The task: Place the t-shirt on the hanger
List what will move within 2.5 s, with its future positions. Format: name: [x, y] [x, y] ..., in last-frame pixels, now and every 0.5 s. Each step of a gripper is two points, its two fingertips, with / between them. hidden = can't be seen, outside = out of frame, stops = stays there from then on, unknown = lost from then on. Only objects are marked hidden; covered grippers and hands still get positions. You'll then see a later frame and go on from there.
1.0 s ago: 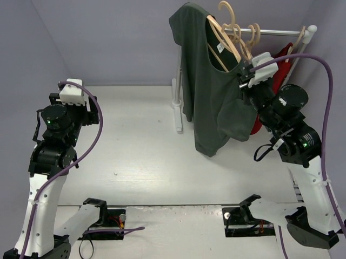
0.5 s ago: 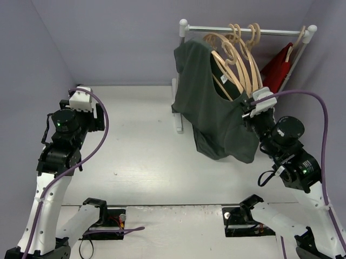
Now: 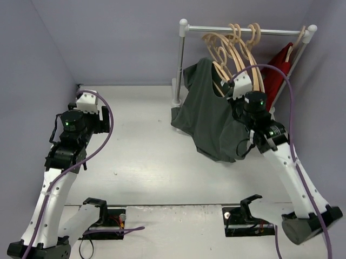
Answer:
dark green t-shirt: [211, 113] [207, 104] [202, 96] [200, 92] stops
wooden hanger: [220, 80] [213, 70] [206, 61] [203, 56] stops
robot's left gripper: [92, 114]/[108, 116] [98, 121]/[113, 123] [100, 120]/[115, 122] [100, 120]/[115, 123] [94, 124]/[111, 127] [95, 140]/[112, 143]
robot's right gripper: [234, 101]/[237, 100] [226, 71]/[228, 70] [212, 73]/[214, 72] [211, 78]/[232, 72] [246, 116]/[272, 115] [248, 134]/[271, 134]

